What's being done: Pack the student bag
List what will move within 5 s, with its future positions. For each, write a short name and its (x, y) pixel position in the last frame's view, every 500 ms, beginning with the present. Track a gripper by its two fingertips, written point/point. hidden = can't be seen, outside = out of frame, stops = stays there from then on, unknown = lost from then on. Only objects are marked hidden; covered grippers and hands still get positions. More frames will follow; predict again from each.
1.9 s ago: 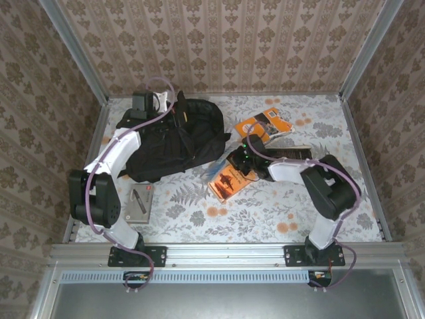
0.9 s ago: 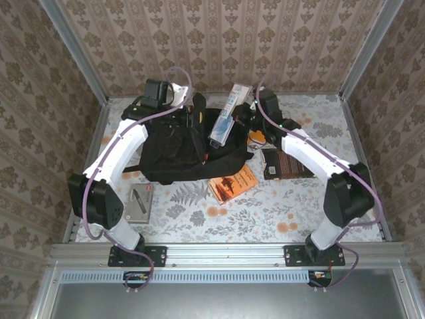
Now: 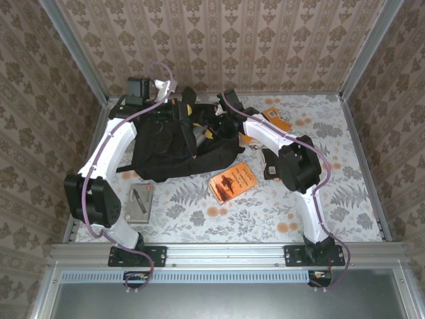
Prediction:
grey notebook with pen: (139, 203) (139, 203) (139, 203) (139, 203) (143, 204) (150, 205) (172, 205) (191, 208) (191, 208) (205, 205) (205, 205)
robot's left gripper: (191, 111)/(191, 111) (189, 113)/(191, 113) (153, 129)/(175, 127) (115, 189)/(133, 171) (125, 200)/(138, 180) (144, 206)/(155, 186) (162, 197)/(177, 183) (179, 200)/(197, 190) (174, 212)/(194, 206) (192, 211)/(212, 211) (140, 177)/(162, 168)
robot's right gripper: (195, 124)/(203, 133) (216, 116)/(228, 124) (230, 132)/(245, 136) (232, 159)/(248, 160) (235, 166)/(250, 167) (225, 176)/(240, 176) (203, 185)/(218, 180) (210, 184)/(225, 179) (213, 190)/(229, 185) (215, 195)/(233, 188) (206, 213)/(227, 201)

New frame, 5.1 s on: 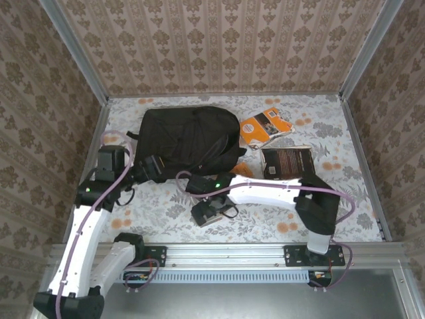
grey notebook with pen: (205, 205) (205, 205) (205, 205) (207, 189) (205, 184) (207, 181) (208, 179) (211, 172) (211, 169) (211, 161) (212, 153)
robot's left gripper: (136, 173)/(158, 164) (134, 174)/(158, 167) (135, 173)/(158, 166) (153, 174)/(172, 165) (182, 175)/(195, 164) (192, 169)/(198, 161) (198, 171)/(205, 162) (200, 167)/(204, 162) (200, 163)/(202, 159) (199, 151)/(202, 147) (201, 147)/(203, 143)
robot's right gripper: (202, 217)/(223, 204) (199, 222)/(221, 210) (204, 222)/(223, 211) (204, 211)/(224, 200) (203, 207)/(223, 194) (204, 203)/(223, 192) (201, 197)/(221, 187) (201, 196)/(222, 186) (206, 186)/(228, 179) (223, 161)/(236, 174) (218, 146)/(218, 158)

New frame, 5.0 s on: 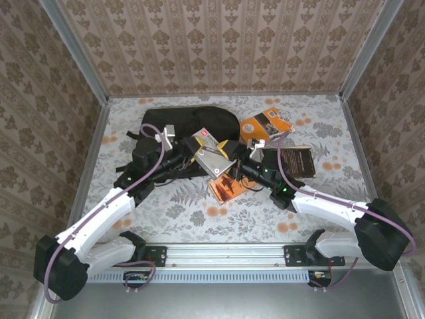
black backpack: (187, 143) (187, 143) (187, 143) (187, 143) (187, 143) (188, 145) (191, 153) (189, 154) (171, 152) (167, 158) (166, 159)
clear blue stationery pack: hidden hidden hidden hidden hidden hidden (208, 157) (199, 162) (183, 156) (180, 156) (183, 159)
grey notebook with pen: (212, 153) (213, 151) (232, 150) (261, 150) (284, 150) (271, 151) (233, 152) (209, 154) (175, 148) hidden hidden
orange Huckleberry Finn paperback: (233, 183) (233, 183) (233, 183) (233, 183) (233, 183) (233, 184) (234, 193) (233, 199) stops
robot's left gripper: (201, 147)/(203, 143) (200, 147)/(203, 139) (188, 134)/(205, 126) (216, 127)/(238, 133) (222, 136)/(231, 139) (219, 130)/(219, 130) (196, 137)/(196, 137) (189, 138)/(189, 138) (178, 133)/(179, 133) (167, 134)/(167, 134) (181, 140)/(183, 140)
robot's right gripper: (218, 146)/(218, 158) (221, 148)/(220, 154) (252, 143)/(253, 149) (298, 141)/(299, 148) (293, 147)/(294, 154) (281, 145)/(283, 152) (241, 144)/(245, 150) (212, 144)/(217, 151) (171, 137)/(178, 147) (179, 137)/(194, 148) (216, 140)/(234, 144)

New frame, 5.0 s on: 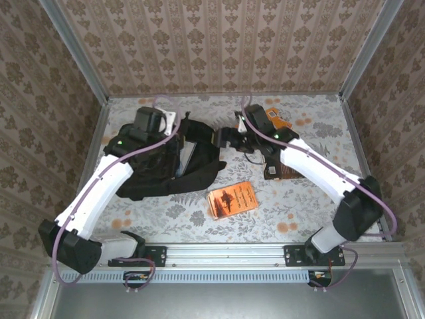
orange Huckleberry Finn paperback: (232, 200) (232, 200) (232, 200) (232, 206) (229, 214) (227, 216) (229, 212) (232, 203) (234, 194) (236, 186) (236, 178)
robot's left gripper: (180, 140)/(182, 140) (192, 156)/(208, 160) (194, 197)/(209, 203) (197, 217)/(211, 226) (192, 221)/(204, 227) (193, 219)/(206, 227) (193, 219)/(207, 227) (193, 218)/(207, 227) (198, 194)/(215, 202) (204, 177)/(220, 173) (218, 168)/(230, 163)
robot's right gripper: (215, 140)/(234, 143) (242, 175)/(260, 178) (225, 171)/(240, 174) (230, 184)/(244, 188) (232, 205)/(244, 206) (232, 207)/(241, 209) (231, 204)/(237, 206) (227, 209)/(230, 210) (240, 194)/(242, 195) (244, 180)/(246, 182) (247, 174)/(248, 175)

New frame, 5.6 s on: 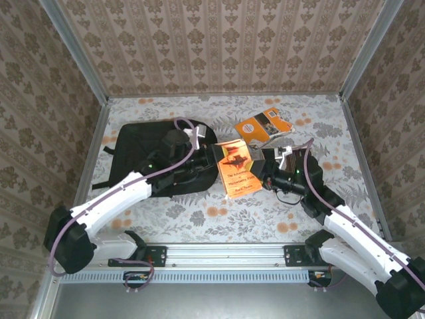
orange Huckleberry Finn paperback: (237, 168) (224, 151) (213, 136) (211, 130) (215, 131) (238, 132) (258, 142) (278, 152) (282, 158) (263, 158) (235, 151)
robot's left gripper: (224, 154)/(226, 153) (199, 138)/(202, 136) (195, 131)/(196, 128) (191, 129)/(191, 126) (190, 130)/(190, 127) (177, 131)/(195, 125) (207, 144)/(227, 156) (201, 148)/(217, 159) (200, 148)/(211, 157) (200, 152)/(201, 153) (178, 141)/(178, 141)
robot's right gripper: (246, 167)/(249, 172) (241, 156)/(248, 169) (222, 144)/(223, 157) (220, 136)/(220, 141) (220, 136)/(220, 138) (253, 141)/(255, 143) (292, 161)/(296, 163) (295, 165)/(300, 166) (291, 166)/(295, 167) (283, 165)/(288, 166) (243, 149)/(246, 150)

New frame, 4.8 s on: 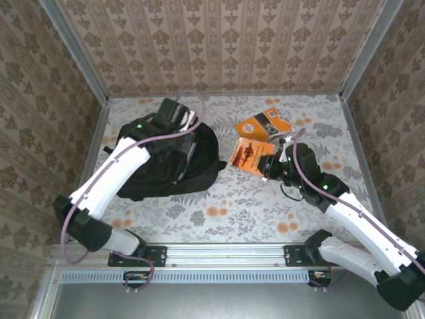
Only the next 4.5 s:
black backpack: (166, 159) (166, 159) (161, 161) (160, 161) (161, 161) (158, 160) (157, 165) (161, 169) (169, 171) (169, 171)
clear blue stationery pack: (186, 159) (183, 161) (174, 165) (173, 166) (174, 166) (171, 163) (171, 167) hidden hidden hidden
orange Huckleberry Finn paperback: (252, 158) (210, 143) (188, 144) (186, 148) (175, 148) (161, 145) (165, 160) hidden hidden hidden
robot's left gripper: (187, 140)/(187, 140) (170, 143)/(170, 143) (164, 141)/(164, 141) (160, 139)/(160, 139) (164, 138)/(164, 138) (166, 137)/(166, 137) (165, 140)/(165, 140) (197, 150)/(197, 150) (214, 163)/(225, 167) (220, 154)/(234, 159)
robot's right gripper: (259, 161)/(263, 162) (217, 139)/(220, 141) (194, 143)/(197, 144) (192, 149)/(196, 150) (180, 144)/(182, 146) (159, 145)/(162, 148) (169, 149)/(183, 156) (223, 123)/(235, 132) (292, 128)/(307, 139) (299, 136)/(314, 146)

